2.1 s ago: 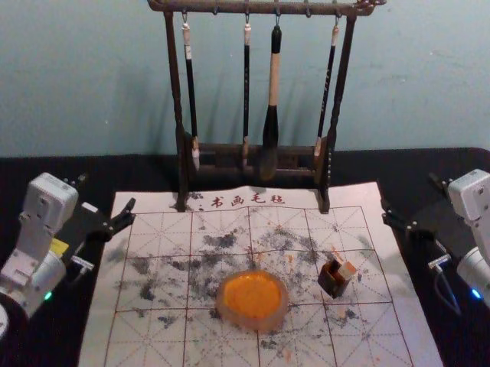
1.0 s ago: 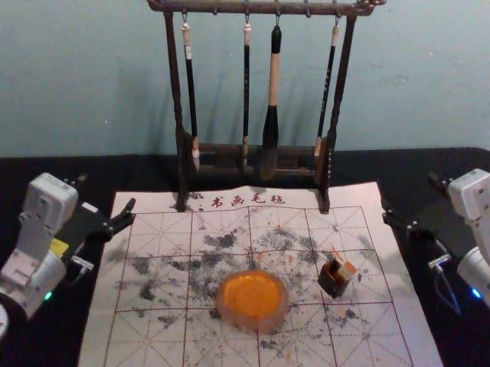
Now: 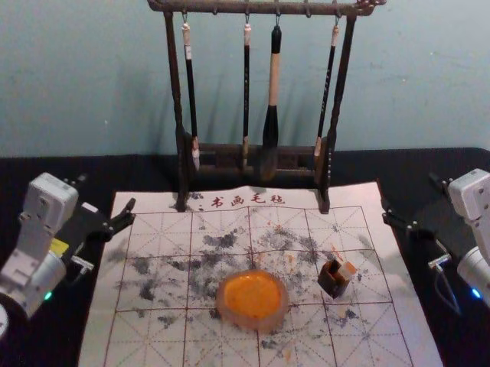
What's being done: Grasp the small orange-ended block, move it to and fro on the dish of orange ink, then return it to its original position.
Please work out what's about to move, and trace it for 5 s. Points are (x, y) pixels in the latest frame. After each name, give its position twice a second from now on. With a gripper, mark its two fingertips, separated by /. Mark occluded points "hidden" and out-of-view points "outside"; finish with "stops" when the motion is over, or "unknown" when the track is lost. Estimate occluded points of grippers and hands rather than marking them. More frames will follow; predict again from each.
robot's right gripper: (386, 199)/(430, 175) (382, 199)/(426, 173) (373, 222)/(415, 192) (349, 265)/(385, 228) (337, 282)/(369, 245) (332, 281)/(363, 246) (332, 281)/(363, 247) (333, 280)/(362, 248) (339, 272)/(355, 254) (348, 266)/(351, 262) (348, 266)/(351, 262)

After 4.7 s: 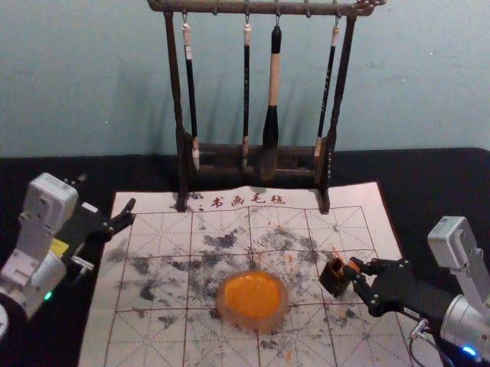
small orange ink block: (345, 273) (346, 272) (348, 269) (346, 249) (321, 238) (284, 272) (270, 297) (265, 302) (260, 300) (258, 292) (266, 286)
robot's right gripper: (348, 266)/(351, 262) (348, 266)/(351, 262) (349, 263)/(352, 259) (354, 242)/(358, 238) (324, 230)/(328, 226) (288, 264)/(290, 258) (272, 290)/(274, 284) (263, 300)/(265, 294) (257, 296)/(259, 290) (254, 284)/(256, 278) (267, 276)/(269, 270)

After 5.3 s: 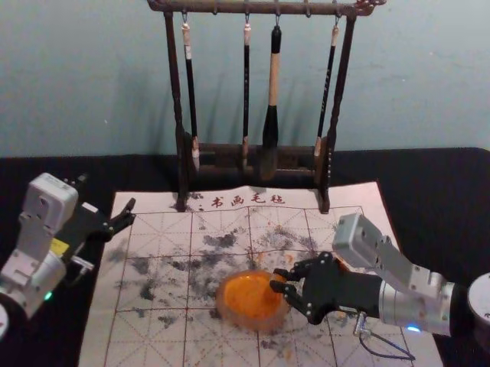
small orange ink block: (273, 287) (268, 298) (261, 298) (256, 291) (261, 282) (272, 285) (263, 292) (254, 299) (254, 290) (263, 282) (271, 290)
robot's right gripper: (273, 281)/(275, 275) (268, 295)/(270, 289) (257, 295)/(259, 289) (251, 282)/(253, 276) (259, 271)/(261, 266) (274, 281)/(275, 275) (267, 297)/(269, 291) (250, 298)/(251, 292) (248, 280)/(250, 274) (262, 272)/(264, 267) (278, 280)/(280, 274)

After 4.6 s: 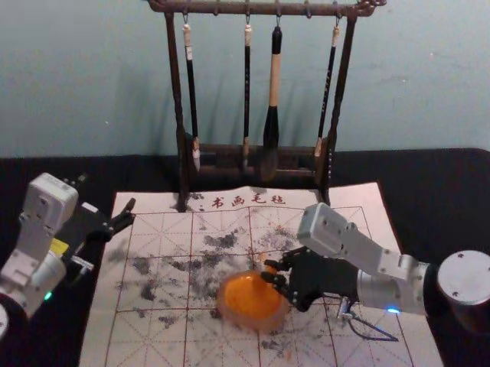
small orange ink block: (265, 281) (273, 293) (272, 302) (261, 305) (255, 298) (258, 286) (268, 288) (269, 292) (288, 272) (312, 247) (327, 254)
robot's right gripper: (266, 273)/(268, 267) (279, 283)/(281, 277) (273, 300)/(274, 294) (257, 301)/(258, 295) (250, 293)/(252, 287) (256, 278)/(258, 272) (269, 280)/(271, 274) (268, 286)/(270, 280) (273, 272)/(275, 266) (314, 239)/(316, 234) (350, 237)/(353, 233)

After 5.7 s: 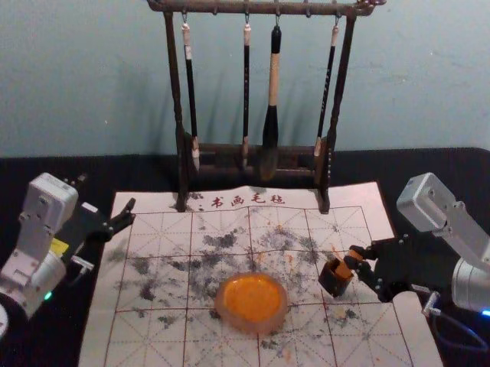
small orange ink block: (348, 264) (345, 268) (342, 271) (339, 275) stops
robot's right gripper: (349, 257)/(352, 252) (345, 261)/(348, 256) (339, 267)/(342, 262) (337, 271)/(340, 266) (337, 270)/(340, 265) (337, 270)/(340, 265) (330, 278)/(342, 257) (325, 287)/(348, 248) (321, 257)/(350, 216) (363, 195)/(408, 164) (380, 219)/(425, 191)

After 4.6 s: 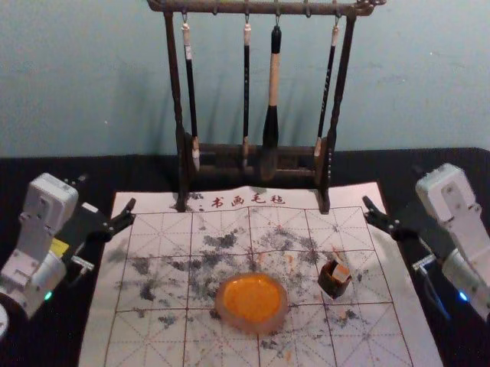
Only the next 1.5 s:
robot's right gripper: (369, 197)/(415, 168) (380, 221)/(425, 194) stops

